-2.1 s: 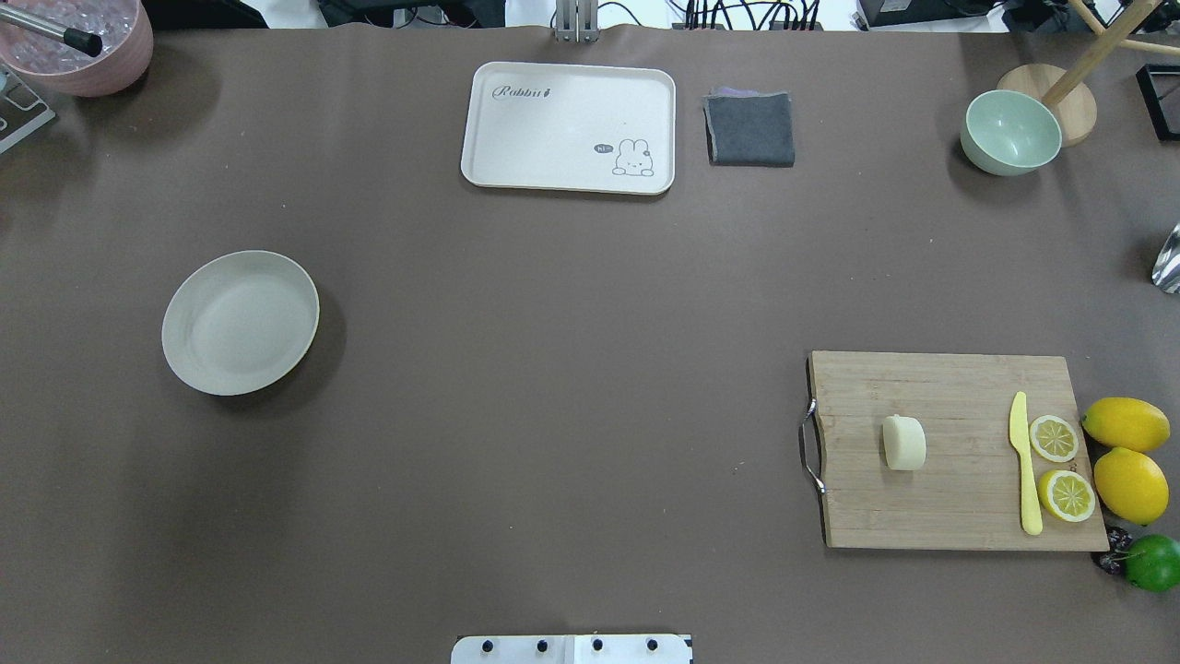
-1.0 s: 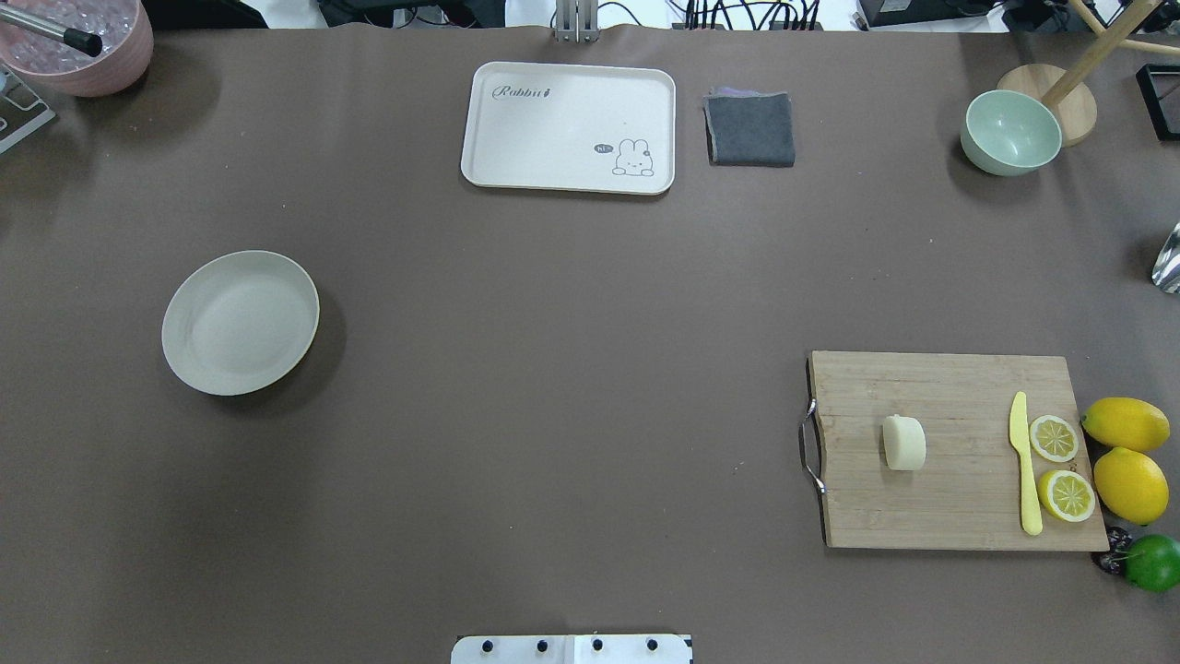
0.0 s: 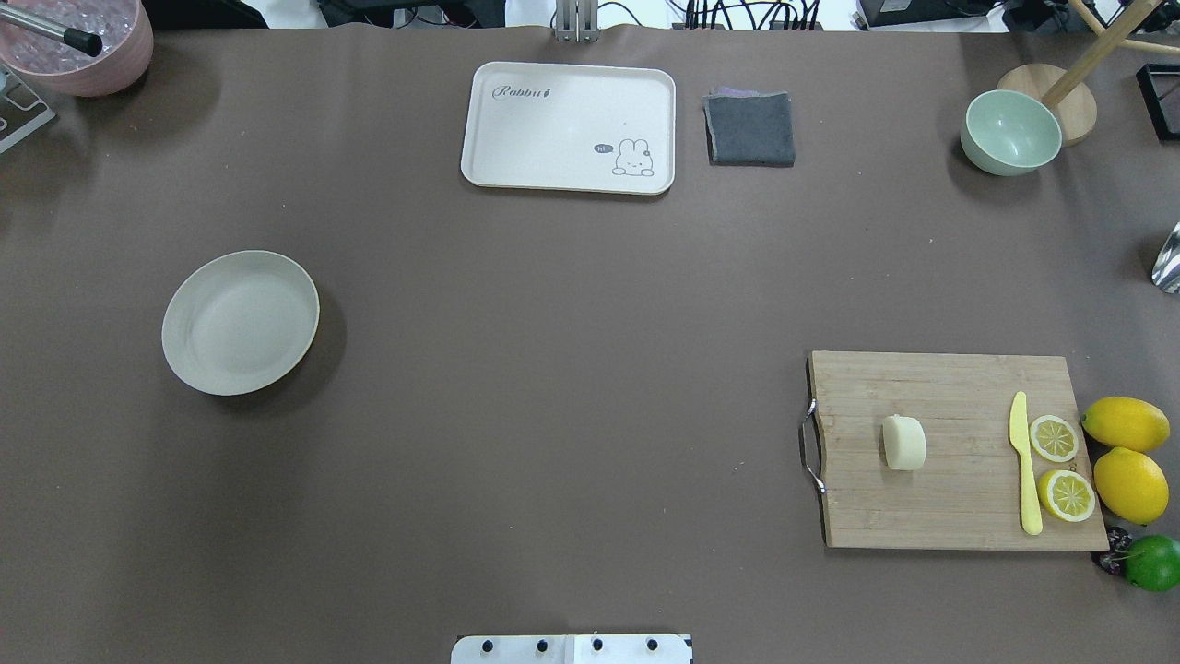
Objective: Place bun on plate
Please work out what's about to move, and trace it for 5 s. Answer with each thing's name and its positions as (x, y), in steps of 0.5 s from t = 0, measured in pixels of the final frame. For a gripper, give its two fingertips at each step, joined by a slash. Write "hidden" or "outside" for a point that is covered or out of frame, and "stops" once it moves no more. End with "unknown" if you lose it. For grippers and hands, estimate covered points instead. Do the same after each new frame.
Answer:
round cream plate: (240, 323) (240, 323) (240, 323) (242, 323) (245, 324) (250, 322) (260, 312) (343, 271) (463, 287) (538, 344) (563, 376)
robot's left gripper: outside outside (19, 226)/(80, 243) (134, 282)/(187, 292) (184, 302)/(226, 312) (194, 304)/(206, 307) (200, 296)/(202, 296) (269, 257)/(271, 257) (404, 285)/(406, 284) (473, 341)/(476, 341) (495, 373)/(498, 374)
robot's right gripper: outside outside outside (1118, 250)/outside (1102, 250)/(1171, 248) stops

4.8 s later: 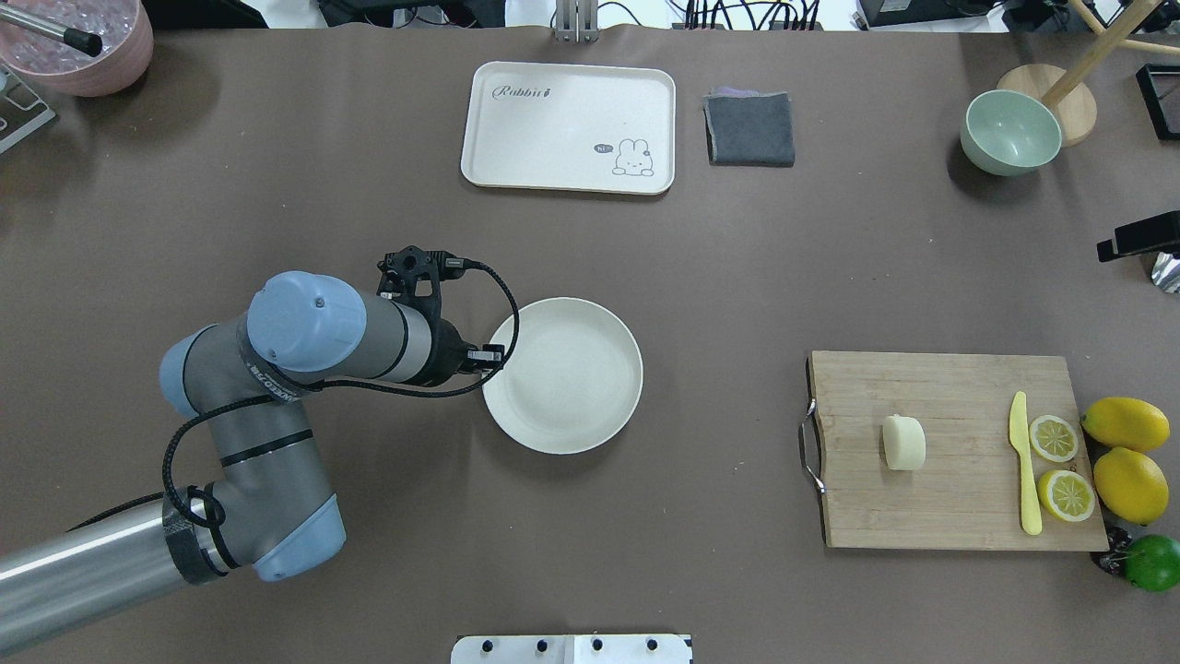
white bun: (903, 443) (903, 443) (903, 443) (903, 443) (903, 443) (903, 443) (903, 443) (903, 443) (848, 424) (792, 406) (763, 397)
robot's left gripper: (491, 366)/(493, 366) (497, 374)/(501, 374) (453, 351)/(511, 354) (330, 286)/(396, 292) (127, 218)/(196, 217) (8, 211)/(79, 213) stops
robot's right gripper: (1105, 252)/(1175, 250) (1106, 253)/(1176, 251) (1092, 242)/(1162, 240) (1020, 254)/(1092, 259) (951, 307)/(1028, 314) (884, 379)/(959, 389) (861, 427)/(934, 432) (880, 445)/(949, 448) (879, 446)/(922, 448) (826, 425)/(844, 425) (683, 381)/(704, 383)

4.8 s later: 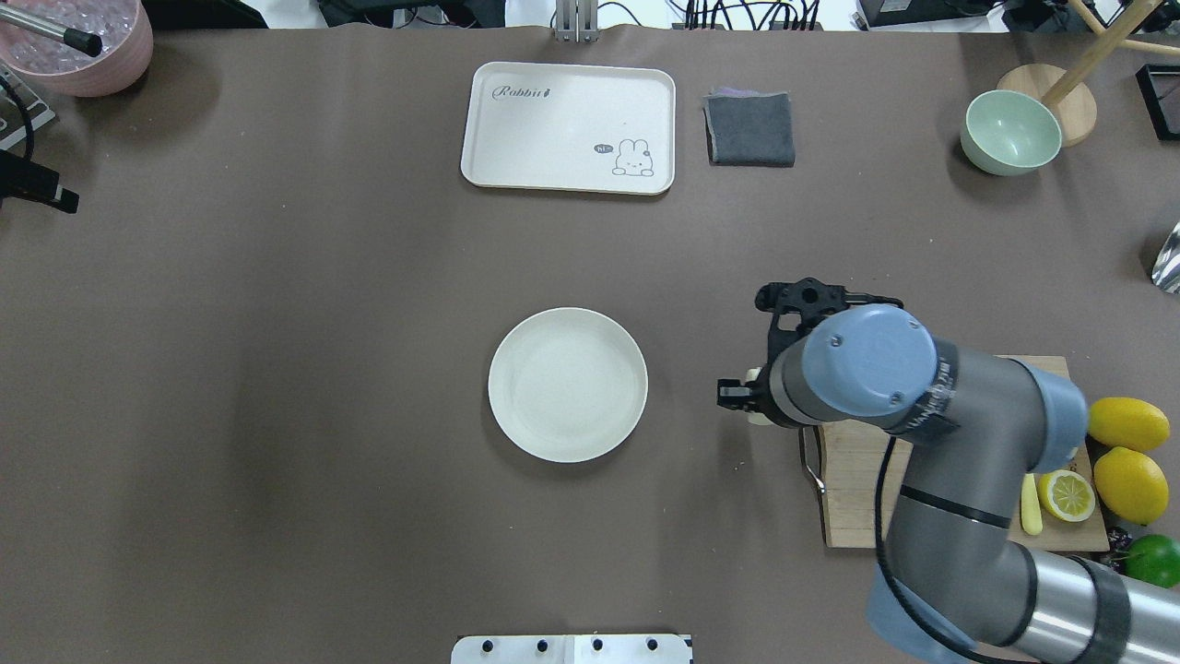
white bun: (763, 397) hidden hidden hidden hidden (560, 397) stops
robot's left gripper: (6, 208)/(76, 210) outside/(49, 213) outside outside outside outside outside outside stops
robot's right gripper: (754, 403)/(775, 404) (622, 364)/(643, 366) (557, 373)/(580, 376) (543, 404)/(586, 406) (526, 377)/(596, 382) (631, 286)/(704, 291) (881, 232)/(956, 226) outside outside outside outside

